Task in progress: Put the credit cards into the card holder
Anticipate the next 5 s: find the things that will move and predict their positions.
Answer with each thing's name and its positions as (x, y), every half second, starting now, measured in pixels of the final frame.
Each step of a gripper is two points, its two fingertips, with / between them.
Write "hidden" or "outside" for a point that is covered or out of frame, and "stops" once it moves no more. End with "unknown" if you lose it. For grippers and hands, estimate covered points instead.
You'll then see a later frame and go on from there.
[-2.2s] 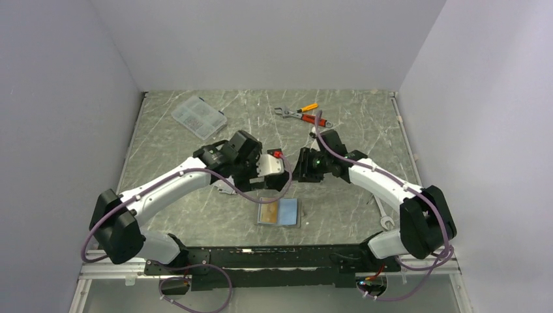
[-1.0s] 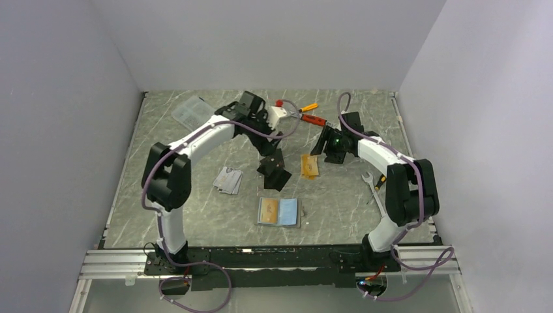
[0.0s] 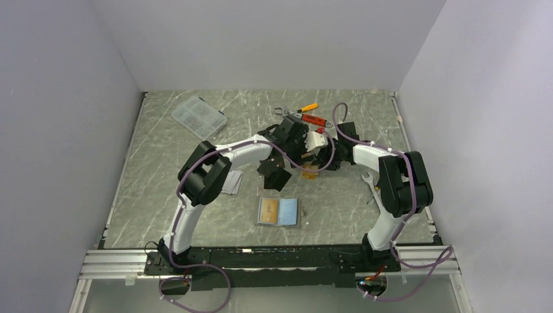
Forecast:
gold credit card: (309, 166) (309, 168) (310, 170) (310, 171) (311, 174) (314, 175) (315, 168) (301, 156) (289, 160) (285, 161) (284, 159)
robot's left gripper: (300, 143)/(304, 162) (302, 140)/(307, 160) (306, 142)/(309, 162) (305, 143)/(308, 162) (304, 144)/(307, 162) (299, 142)/(303, 160) (283, 128)/(291, 145) (279, 150)/(286, 162) (285, 157)/(284, 162) (283, 157)/(283, 157) (283, 155)/(283, 155)
robot's right gripper: (313, 164)/(320, 167) (315, 166)/(320, 169) (317, 170)/(322, 174) (313, 172)/(316, 175) (315, 175)/(317, 177) (318, 177)/(320, 179) (318, 169)/(318, 169) (305, 157)/(305, 157) (294, 161)/(294, 161) (288, 164)/(288, 164) (282, 165)/(282, 165)

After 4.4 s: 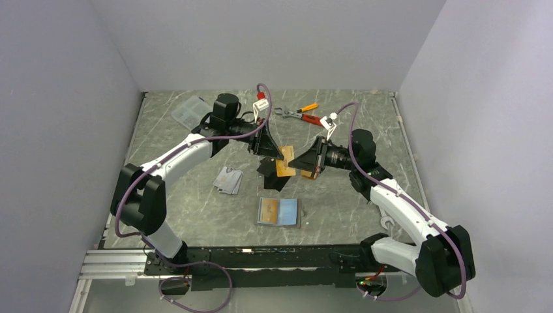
gold credit card: (285, 161) (284, 160) (283, 159) (282, 163) (288, 177) (300, 207) (303, 213) (305, 216) stops
robot's left gripper: (283, 157)/(283, 158) (283, 155)/(283, 155) (281, 153)/(281, 154) (276, 148)/(275, 149) (268, 144)/(267, 146) (264, 193)/(265, 196) (264, 204)/(264, 206) stops
robot's right gripper: (289, 163)/(289, 163) (283, 164)/(283, 164) (281, 165)/(281, 165) (280, 169)/(280, 169) (286, 183)/(286, 183) (298, 213)/(298, 213) (302, 220)/(302, 220) stops

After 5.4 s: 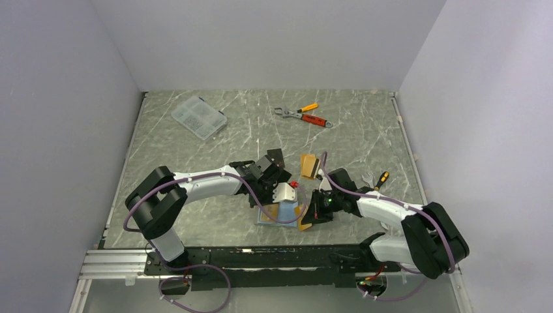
gold credit card: (303, 218) (301, 220) (298, 219) (296, 219) (297, 219) (300, 221) (301, 223) (299, 221) (297, 219) (291, 211) (282, 207)
robot's left gripper: (264, 203)/(264, 203) (263, 203)/(263, 203) (272, 197)/(272, 197) (285, 211)/(285, 211) (283, 219)/(283, 219) (281, 217)/(281, 217) (280, 217)/(280, 217) (278, 218)/(278, 218) (274, 199)/(274, 200) (252, 202)/(252, 203) (250, 192)/(250, 193)
robot's right gripper: (302, 222)/(303, 222) (299, 224)/(300, 224) (297, 224)/(297, 224) (296, 223)/(296, 223) (296, 222)/(296, 222) (299, 225)/(299, 225) (300, 227)/(300, 227) (298, 226)/(298, 226) (296, 224)/(297, 224) (290, 213)/(290, 213) (280, 212)/(280, 212)

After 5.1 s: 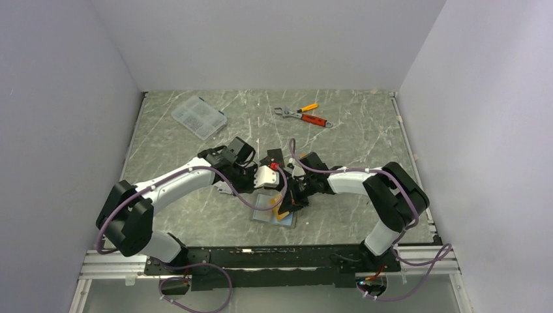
robot's left gripper: (252, 191)/(252, 192) (262, 205)/(262, 205) (261, 206)/(261, 206) (259, 209)/(259, 211) stops

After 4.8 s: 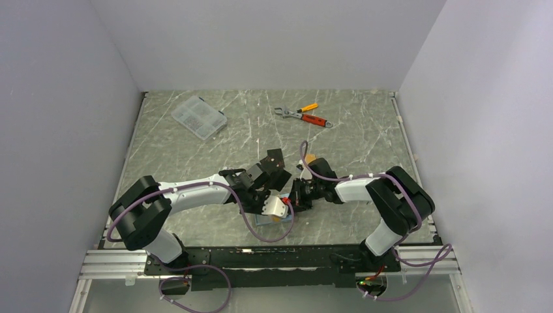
robot's right gripper: (282, 210)/(282, 210) (278, 211)/(278, 211) (272, 212)/(273, 212) (280, 212)/(285, 213) (282, 204)/(282, 204) (285, 205)/(285, 205) (281, 212)/(281, 212) (280, 213)/(282, 213) (283, 203)/(293, 203) (303, 204)/(318, 207) (299, 211)/(313, 215)

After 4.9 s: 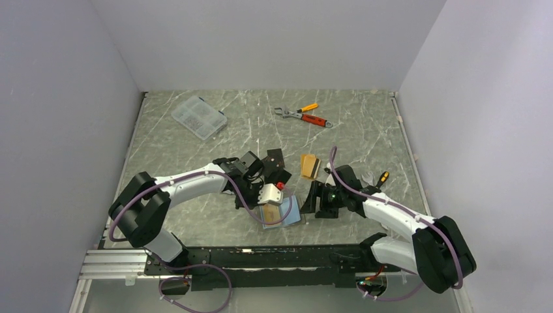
gold credit card: (271, 214) (271, 214) (270, 216) (271, 216) (272, 214) (267, 206) (254, 193) (247, 182) hidden hidden hidden
grey card holder with blue sleeves: (281, 212) (281, 213) (280, 214) (280, 214) (281, 211) (276, 203) (264, 188) (257, 178) (261, 179) (270, 184) (276, 195)
robot's left gripper: (253, 209)/(253, 209) (254, 210)/(254, 210) (255, 210)/(255, 210) (255, 210)/(255, 210) (256, 210)/(256, 210) (251, 182)/(251, 182) (250, 165)/(250, 166) (250, 176)/(249, 177) (247, 184)/(247, 185) (261, 193)/(261, 194) (265, 206)/(265, 207)
robot's right gripper: (301, 211)/(315, 215) (294, 211)/(304, 216) (292, 210)/(300, 214) (292, 213)/(298, 216) (294, 214)/(296, 215) (293, 205)/(293, 205) (278, 188)/(278, 188) (275, 179)/(275, 178) (275, 180)/(275, 180) (277, 189)/(277, 189) (281, 209)/(281, 209)

